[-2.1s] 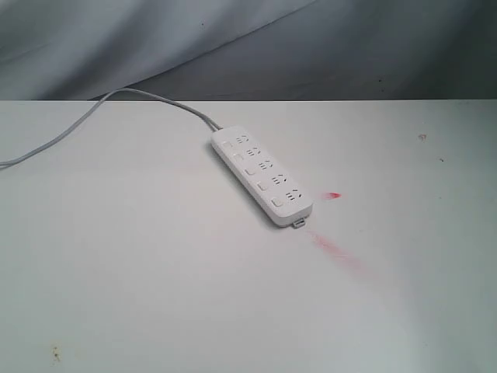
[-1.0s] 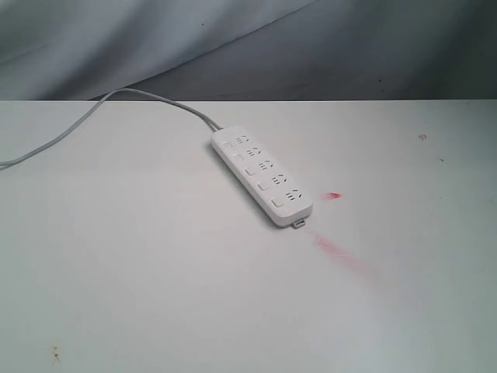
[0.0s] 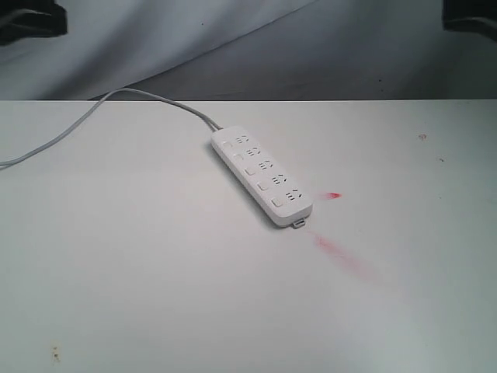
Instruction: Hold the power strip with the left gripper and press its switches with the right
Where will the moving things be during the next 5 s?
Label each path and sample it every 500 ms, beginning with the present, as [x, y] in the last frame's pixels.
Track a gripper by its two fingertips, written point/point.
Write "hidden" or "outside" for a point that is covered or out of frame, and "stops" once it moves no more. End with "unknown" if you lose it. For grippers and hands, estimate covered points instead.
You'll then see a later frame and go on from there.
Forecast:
robot's left gripper: [70, 19]/[70, 19] [164, 77]/[164, 77] [209, 101]/[209, 101] [229, 130]/[229, 130] [235, 138]/[235, 138] stops
robot's right gripper: [455, 14]/[455, 14] [354, 113]/[354, 113] [313, 147]/[313, 147] [308, 145]/[308, 145] [307, 145]/[307, 145] [307, 145]/[307, 145] [263, 166]/[263, 166] [271, 179]/[271, 179] [272, 200]/[272, 200] stops

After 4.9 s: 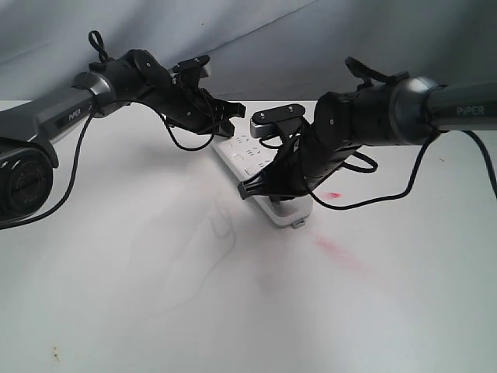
robot's right gripper: [272, 198]/[272, 198] [279, 205]/[279, 205] [278, 205]/[278, 205] [276, 213]/[276, 213] [277, 214]/[277, 214] [277, 214]/[277, 214] [277, 214]/[277, 214] [275, 216]/[275, 216] [275, 211]/[275, 211] [276, 201]/[276, 201] [270, 189]/[270, 189]

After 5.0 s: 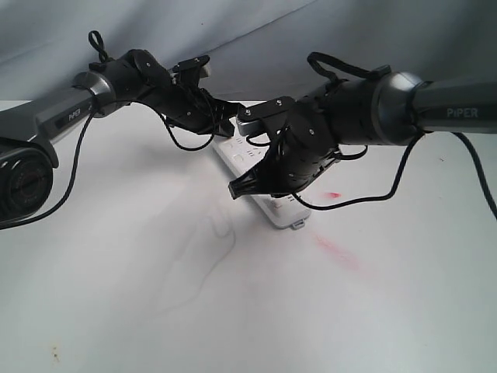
robot's right gripper: [270, 189]/[270, 189] [270, 197]/[270, 197] [271, 206]/[271, 206] [271, 211]/[271, 211] [272, 216]/[272, 216] [275, 218]/[275, 218] [289, 219]/[289, 219] [287, 217]/[287, 217] [290, 181]/[290, 181] [275, 167]/[275, 167] [273, 189]/[273, 189]

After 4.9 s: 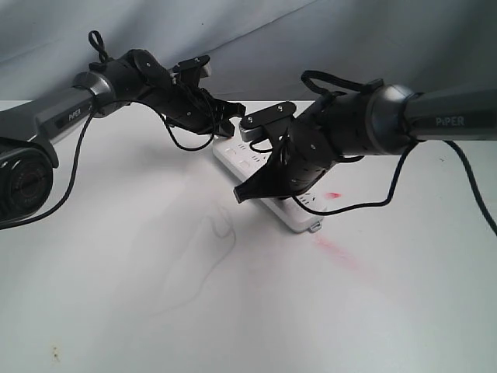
robot's right gripper: [274, 188]/[274, 188] [271, 188]/[271, 188] [269, 191]/[269, 191] [270, 191]/[270, 191] [272, 197]/[272, 197] [271, 206]/[271, 206] [271, 222]/[271, 222] [263, 162]/[263, 162] [283, 193]/[283, 193] [270, 172]/[270, 172] [272, 187]/[272, 187]

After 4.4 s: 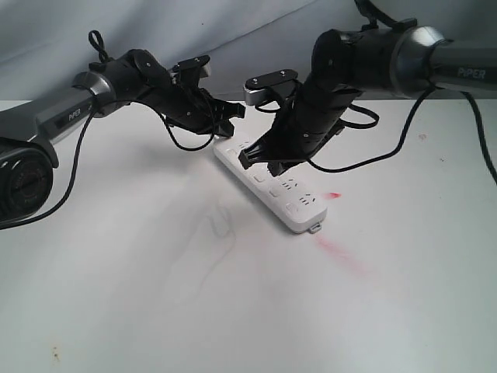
robot's right gripper: [272, 170]/[272, 170] [272, 189]/[272, 189] [273, 188]/[273, 188] [265, 193]/[265, 193] [263, 177]/[263, 177] [269, 179]/[269, 179] [269, 182]/[269, 182] [267, 183]/[267, 183] [269, 188]/[269, 188] [269, 195]/[269, 195] [268, 199]/[268, 199]

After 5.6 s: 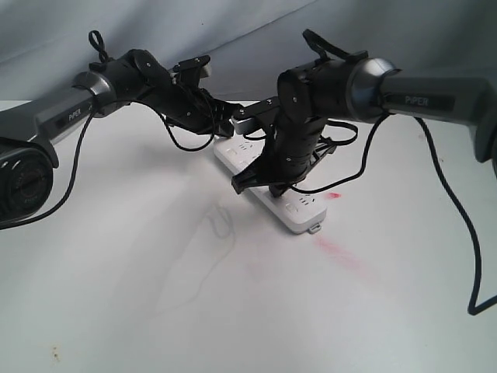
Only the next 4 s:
robot's right gripper: [272, 193]/[272, 193] [274, 202]/[274, 202] [277, 209]/[277, 209] [276, 210]/[276, 210] [274, 212]/[274, 212] [272, 209]/[272, 209] [270, 210]/[271, 209] [255, 200]/[255, 200] [253, 202]/[253, 202]

